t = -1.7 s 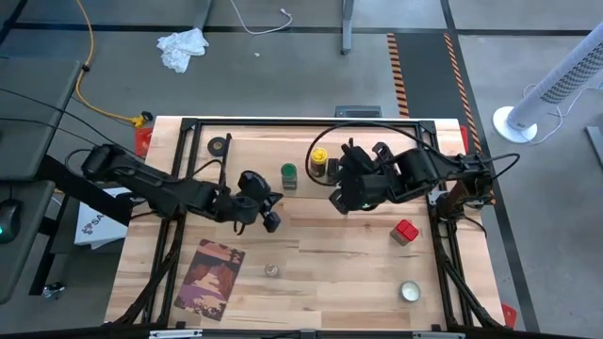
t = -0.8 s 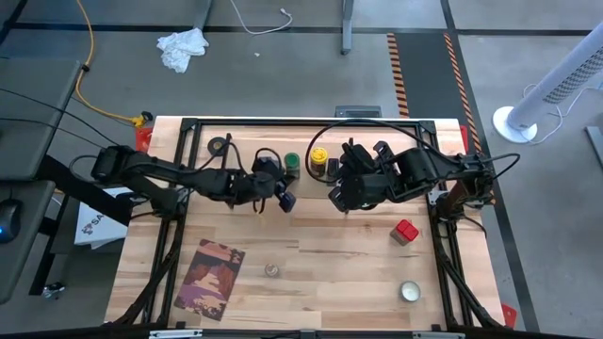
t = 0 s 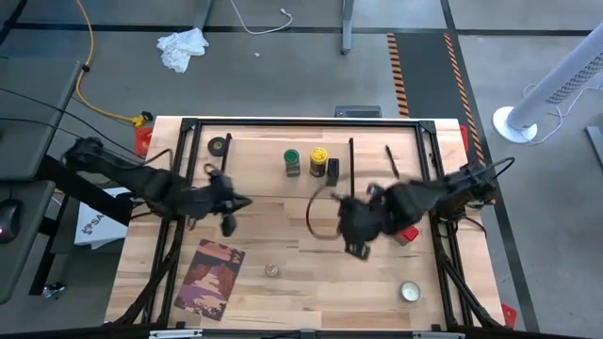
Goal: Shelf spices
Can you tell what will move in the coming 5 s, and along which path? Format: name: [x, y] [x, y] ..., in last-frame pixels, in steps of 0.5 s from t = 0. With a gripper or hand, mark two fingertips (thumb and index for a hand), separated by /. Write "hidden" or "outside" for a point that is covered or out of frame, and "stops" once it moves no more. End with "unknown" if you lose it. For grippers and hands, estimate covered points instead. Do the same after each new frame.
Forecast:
red-capped spice jar: [404, 233] hidden hidden [404, 233] [321, 179] hidden hidden [303, 186] [303, 186] [299, 185] [288, 181]
robot's left gripper: [255, 201]/[255, 201] [245, 205]/[245, 205] [247, 209]/[247, 209] [248, 205]/[248, 205] [243, 202]/[243, 202] [241, 202]/[241, 202] [241, 201]/[241, 201] [241, 200]/[241, 200] [241, 200]/[241, 200] [243, 197]/[243, 197] [242, 195]/[242, 195]
robot's right gripper: [353, 223]/[353, 223] [397, 230]/[406, 226] [404, 238]/[418, 226] [393, 242]/[404, 229] [351, 214]/[357, 205] [313, 187]/[319, 174] [309, 190]/[313, 176] [305, 192]/[310, 174] [324, 186]/[327, 177] [323, 189]/[323, 189] [294, 185]/[294, 185]

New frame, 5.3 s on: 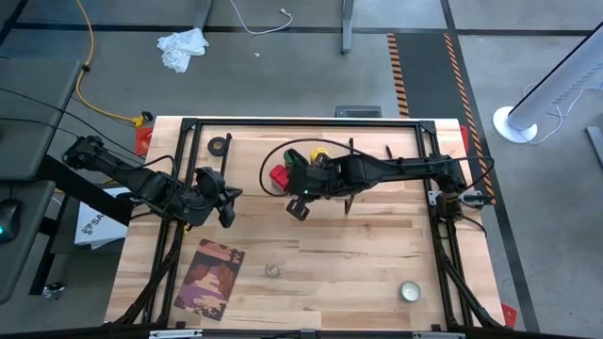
red-capped spice jar: [281, 179] [273, 178] [270, 172] [269, 171] [270, 169] stops
small clear shaker: [271, 270] [271, 270] [271, 270] [271, 270] [271, 270] [271, 270] [271, 270] hidden hidden hidden [241, 172]
robot's left gripper: [242, 191]/[242, 191] [242, 190]/[242, 190] [246, 187]/[246, 187] [264, 184]/[264, 184] [268, 182]/[268, 182] [258, 237]/[258, 238] [275, 261]/[271, 276] [276, 262]/[271, 280] [276, 263]/[272, 277] [255, 216]/[257, 228] [241, 164]/[245, 175]
robot's right gripper: [295, 186]/[295, 186] [281, 190]/[281, 190] [272, 182]/[272, 182] [288, 167]/[288, 167] [305, 172]/[305, 172] [338, 214]/[338, 214] [341, 235]/[346, 228] [337, 242]/[343, 232] [338, 243]/[344, 233] [338, 243]/[344, 233] [335, 234]/[341, 225]

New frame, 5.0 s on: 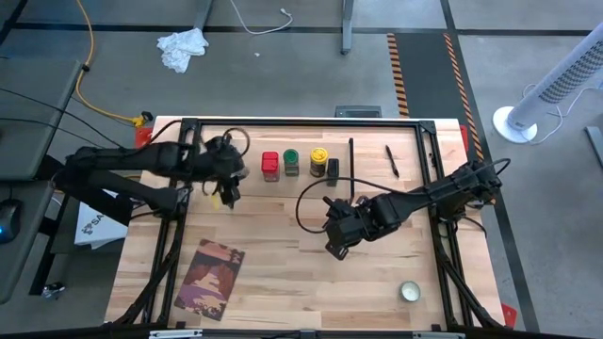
robot's left gripper: [241, 164]/[245, 175] [251, 168]/[251, 180] [248, 157]/[250, 172] [234, 141]/[240, 153] [225, 182]/[224, 188] [214, 188]/[214, 188] [232, 202]/[232, 202] [238, 192]/[238, 192] stops
robot's right gripper: [335, 234]/[341, 225] [334, 233]/[341, 224] [335, 232]/[341, 223] [334, 232]/[339, 222] [306, 198]/[313, 191] [301, 179]/[309, 174] [315, 169]/[322, 163] [348, 167]/[355, 160] [350, 166]/[355, 161] [377, 193]/[377, 193] [378, 192]/[378, 192]

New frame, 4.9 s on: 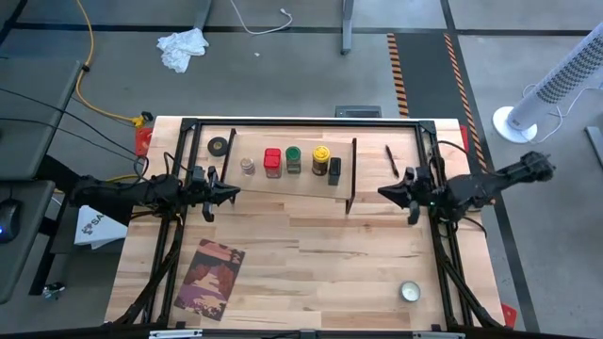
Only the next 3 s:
human hand: outside outside outside outside outside [0, 231]/[7, 213] [0, 218]/[13, 201]
robot's right gripper: [378, 190]/[378, 190] [373, 196]/[373, 196] [370, 203]/[370, 203] stops

